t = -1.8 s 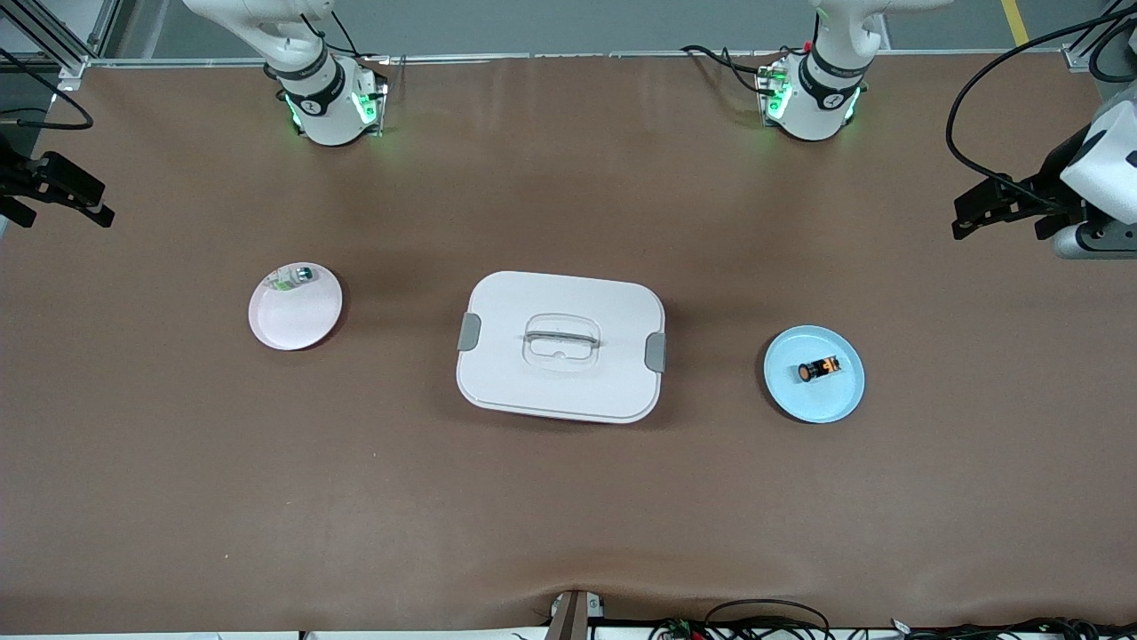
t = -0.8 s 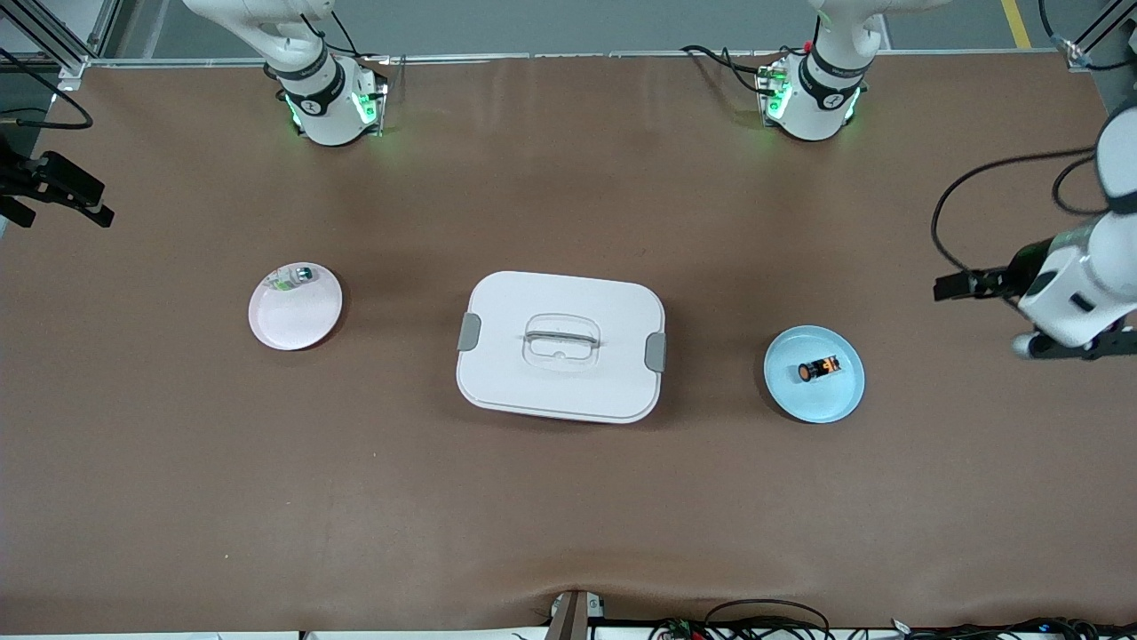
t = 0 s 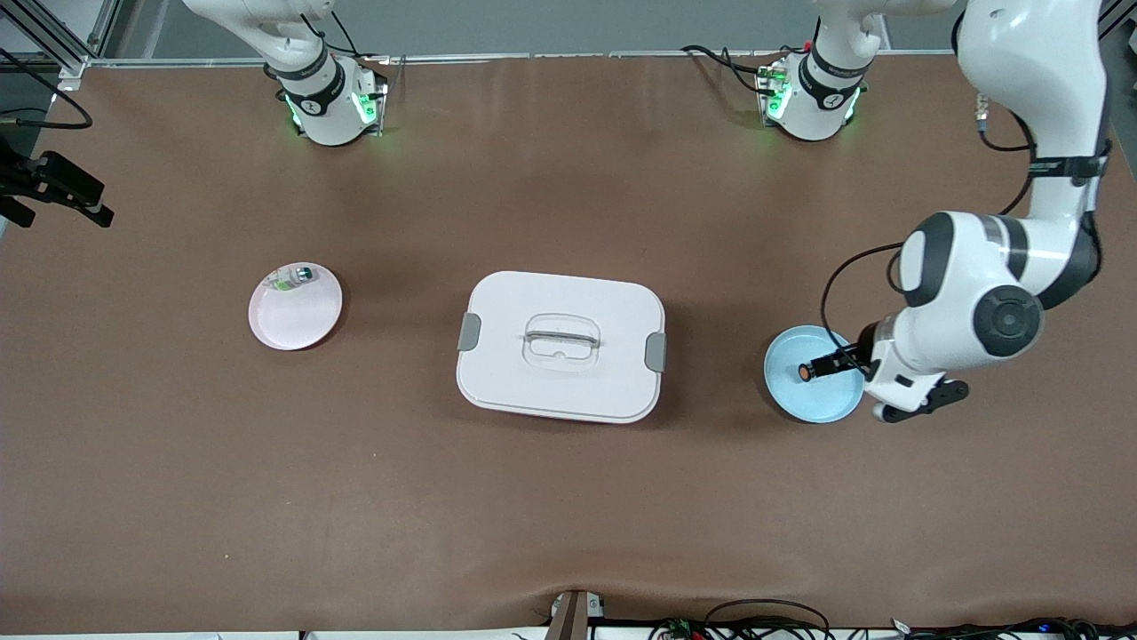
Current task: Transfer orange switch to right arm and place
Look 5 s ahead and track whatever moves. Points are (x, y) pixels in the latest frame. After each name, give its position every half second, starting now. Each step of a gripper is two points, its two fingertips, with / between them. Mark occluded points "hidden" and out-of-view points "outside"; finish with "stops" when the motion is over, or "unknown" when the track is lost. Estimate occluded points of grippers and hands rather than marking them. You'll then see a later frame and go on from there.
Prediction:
orange and black switch: (819, 368) (819, 368) (819, 368) (819, 368) (819, 368) (820, 370) (818, 373) (783, 356) (699, 320) (606, 282) (522, 248)
robot's left gripper: (820, 365)/(869, 348) (811, 368)/(855, 350) (812, 370)/(853, 351) (807, 375)/(846, 355) (800, 379)/(839, 360) (803, 377)/(832, 364) (801, 385)/(833, 372) (763, 371)/(798, 357) (679, 338)/(711, 316) (573, 294)/(602, 266) (499, 273)/(522, 239)
robot's right gripper: (34, 221)/(107, 221) (34, 221)/(107, 221) (34, 221)/(107, 221) (34, 221)/(107, 221) (34, 221)/(108, 221) (34, 221)/(108, 221) (34, 221)/(108, 221) (36, 222)/(109, 221) (82, 221)/(152, 221) (200, 199)/(268, 196) (313, 210)/(368, 212)

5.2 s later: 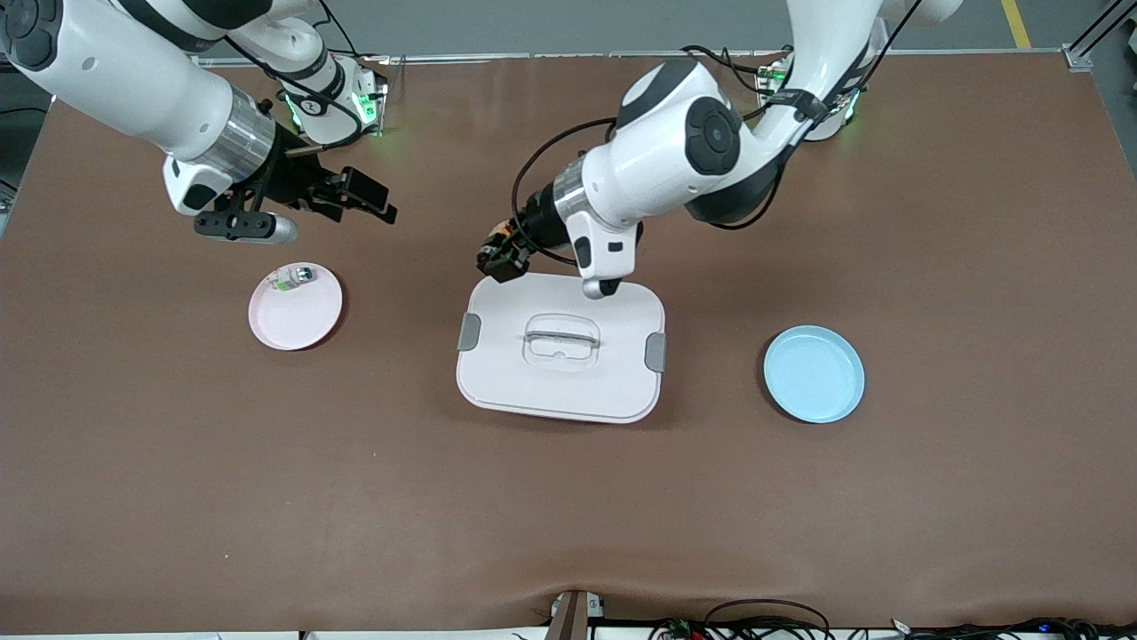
orange and black switch: (499, 238) (478, 231) (466, 229) (461, 229) (459, 229) (458, 229) (457, 229) (456, 230) (446, 241) (398, 250) (354, 260)
robot's left gripper: (482, 267)/(503, 232) (461, 263)/(476, 224) (451, 257)/(464, 217) (450, 257)/(463, 217) (447, 254)/(461, 214) (447, 254)/(461, 214) (447, 254)/(460, 215) (447, 254)/(460, 215) (476, 275)/(498, 224) (608, 314)/(638, 266) (764, 330)/(815, 297)
robot's right gripper: (341, 215)/(392, 216) (366, 215)/(402, 214) (406, 226)/(442, 218) (412, 236)/(449, 229) (441, 233)/(480, 226) (445, 234)/(484, 228) (461, 235)/(483, 232) (464, 236)/(482, 232) (459, 235)/(477, 232) (393, 248)/(413, 239) (337, 263)/(358, 249)

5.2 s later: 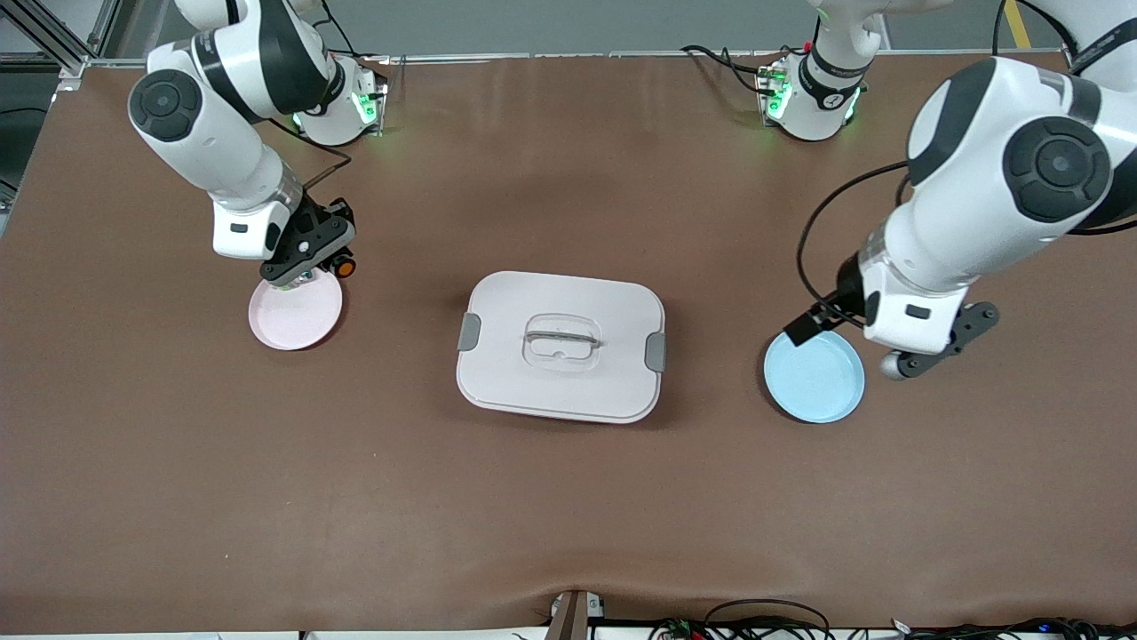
orange and black switch: (339, 263) (330, 270) (279, 294) (279, 305) (285, 310) (290, 312) stops
robot's left gripper: (797, 335)/(850, 302) (876, 323)/(938, 296) (904, 302)/(971, 278) (940, 276)/(1017, 261) (959, 243)/(1039, 236) (972, 236)/(1051, 234) (978, 222)/(1057, 218) (975, 221)/(1055, 218) stops
robot's right gripper: (325, 268)/(345, 253) (313, 277)/(332, 262) (265, 302)/(281, 286) (266, 315)/(278, 298) (275, 322)/(285, 304) (283, 325)/(292, 307) (285, 325)/(294, 308) (287, 325)/(295, 308) (279, 336)/(297, 301) (271, 344)/(293, 305) (263, 342)/(298, 310)

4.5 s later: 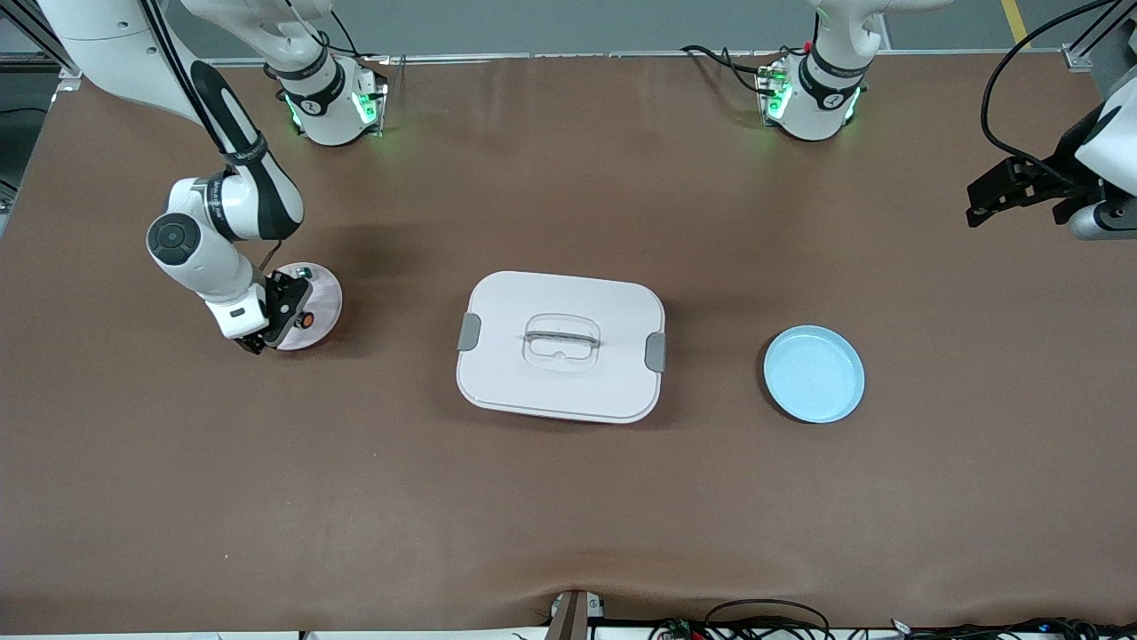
robot's left gripper: (972, 221)/(1052, 218) (967, 220)/(1047, 218) (965, 220)/(1045, 218) (965, 220)/(1045, 218) (968, 220)/(1048, 218) (966, 220)/(1046, 218) (966, 220)/(1045, 218) (965, 220)/(1043, 219) (964, 220)/(1042, 219) (958, 219)/(1036, 219) (951, 217)/(1029, 217)
robot's right gripper: (270, 345)/(293, 306) (263, 342)/(298, 310) (258, 333)/(303, 320) (251, 328)/(298, 319) (225, 330)/(275, 322) (189, 332)/(244, 325) (148, 328)/(209, 322) (98, 310)/(168, 303) (85, 297)/(157, 289) (62, 287)/(138, 281) (44, 281)/(122, 276)

